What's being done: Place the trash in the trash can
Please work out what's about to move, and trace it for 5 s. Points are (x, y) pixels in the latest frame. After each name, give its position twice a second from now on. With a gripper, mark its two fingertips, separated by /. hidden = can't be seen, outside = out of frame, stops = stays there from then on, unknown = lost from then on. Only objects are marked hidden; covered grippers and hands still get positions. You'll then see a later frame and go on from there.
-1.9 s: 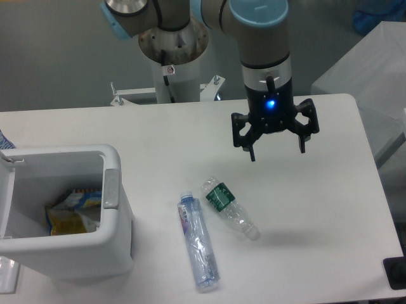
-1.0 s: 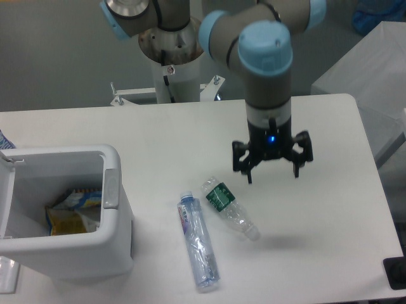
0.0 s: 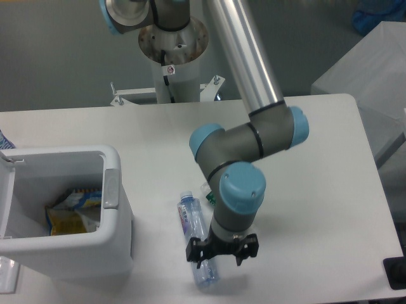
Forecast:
clear blue plastic bottle: (198, 243) (198, 243) (198, 243) (198, 243) (199, 243) (200, 243) (200, 242) (206, 243) (221, 248) (178, 228) (134, 208)
gripper: (236, 263)/(199, 265) (226, 278)/(189, 282) (226, 272)/(190, 276) (224, 274)/(189, 278) (219, 275)/(193, 277) (218, 274)/(193, 277) (217, 273)/(193, 276) (218, 275)/(193, 277) (272, 291)/(239, 295) (270, 263)/(228, 268) (159, 228)/(111, 228)

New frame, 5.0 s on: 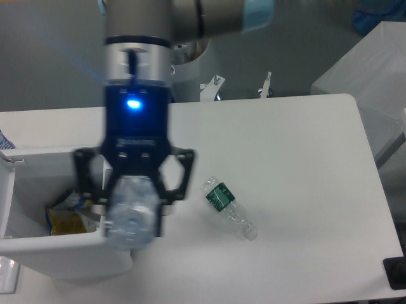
clear blue plastic bottle: (134, 208) (36, 205) (36, 210) (39, 209) (50, 196) (46, 221) (43, 235) stops
gripper: (159, 228)/(111, 228) (50, 229)/(3, 223) (35, 220)/outside (43, 226)/outside (58, 210)/(21, 201) (72, 203)/(34, 194) (91, 188)/(36, 180) (221, 179)/(179, 188) (263, 181)/(234, 199) (271, 199)/(247, 222) (271, 213)/(248, 236)

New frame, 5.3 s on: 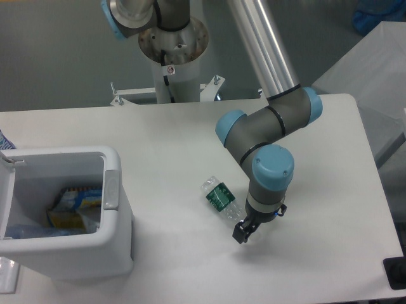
clear bottle with green label: (230, 208) (230, 208) (231, 207) (232, 205) (233, 204) (239, 204) (180, 196) (107, 191) (60, 196) (79, 210) (88, 213)
gripper: (268, 219)/(245, 241) (266, 225)/(246, 243) (263, 227)/(248, 240) (259, 229)/(250, 237) (262, 229)/(254, 236) (286, 236)/(273, 243) (233, 233)/(213, 238) (119, 218)/(95, 220) (51, 232)/(26, 232) (61, 227)/(30, 225) (72, 216)/(30, 213)

